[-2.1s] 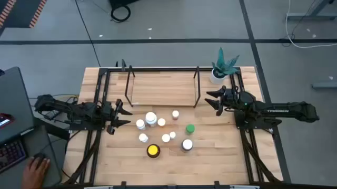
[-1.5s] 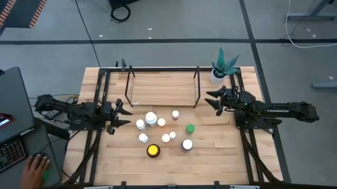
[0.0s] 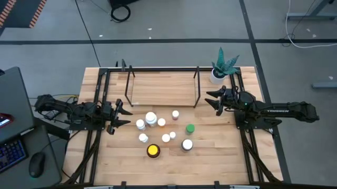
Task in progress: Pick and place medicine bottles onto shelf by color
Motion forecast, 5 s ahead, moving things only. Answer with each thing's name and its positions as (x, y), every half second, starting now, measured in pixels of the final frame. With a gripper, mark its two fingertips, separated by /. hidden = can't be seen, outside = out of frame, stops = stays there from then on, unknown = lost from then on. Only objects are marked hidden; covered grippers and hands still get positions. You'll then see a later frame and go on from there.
robot's left gripper: (133, 114)/(131, 121) (133, 114)/(131, 121) (133, 114)/(131, 121) (133, 114)/(131, 121) (132, 109)/(131, 117) (132, 106)/(132, 113) (140, 105)/(140, 110) (142, 103)/(143, 114) (148, 108)/(148, 121) (154, 110)/(154, 123) (152, 113)/(153, 125)

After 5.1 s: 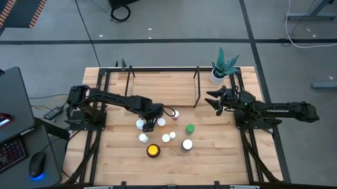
large white bottle: (151, 120) (151, 120) (152, 114) (151, 100) (146, 81) (143, 77) stops
robot's left gripper: (152, 113)/(153, 125) (152, 115)/(153, 124) (153, 108)/(154, 117) (149, 93)/(152, 102) (144, 77)/(148, 85) (141, 75)/(146, 82) (140, 74)/(147, 83) (144, 66)/(150, 77) (146, 64)/(152, 76) (141, 64)/(147, 75) (148, 70)/(152, 81)

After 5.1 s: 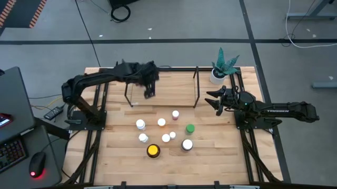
robot's left gripper: (151, 79)/(154, 90) (159, 114)/(158, 127) (159, 133)/(159, 147) (157, 142)/(156, 156) (156, 144)/(154, 159) (155, 146)/(154, 161) (155, 145)/(155, 160) (155, 145)/(155, 161) (155, 146)/(155, 160) (157, 135)/(157, 149) (159, 111)/(159, 124)

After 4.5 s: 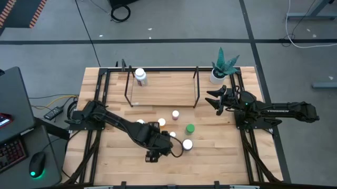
brown bottle with yellow cap: hidden hidden (147, 97) (143, 94) (141, 92) stops
robot's left gripper: (157, 135)/(157, 149) (159, 111)/(159, 124) (148, 89)/(151, 101) (141, 86)/(145, 97) (139, 86)/(144, 97) (139, 82)/(144, 94) (148, 87)/(151, 100) (145, 113)/(146, 126) (138, 120)/(141, 133) (128, 120)/(132, 132) (127, 120)/(130, 131)

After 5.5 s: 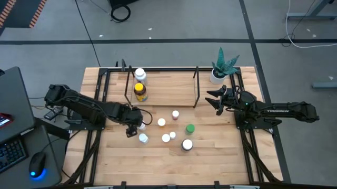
medium white bottle: (141, 125) (141, 125) (141, 125) (147, 122) (158, 112) (161, 100) (158, 89) (155, 80) (155, 81) (155, 81) hidden
robot's left gripper: (133, 117)/(136, 128) (139, 119)/(142, 130) (142, 122)/(143, 130) (146, 119)/(147, 128) (158, 108)/(160, 116) (164, 89)/(166, 96) (157, 78)/(161, 84) (154, 76)/(158, 82) (153, 76)/(158, 83) (154, 73)/(158, 80) (160, 75)/(163, 83)

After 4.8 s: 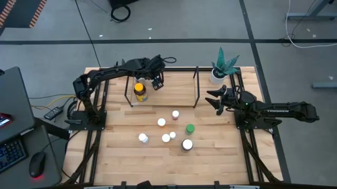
robot's left gripper: (156, 72)/(160, 80) (165, 95)/(165, 104) (155, 119)/(154, 128) (150, 131)/(149, 141) (148, 133)/(145, 144) (147, 134)/(144, 144) (146, 136)/(144, 142) (152, 130)/(151, 137) (162, 109)/(164, 116) (166, 95)/(168, 101) (160, 94)/(161, 100)

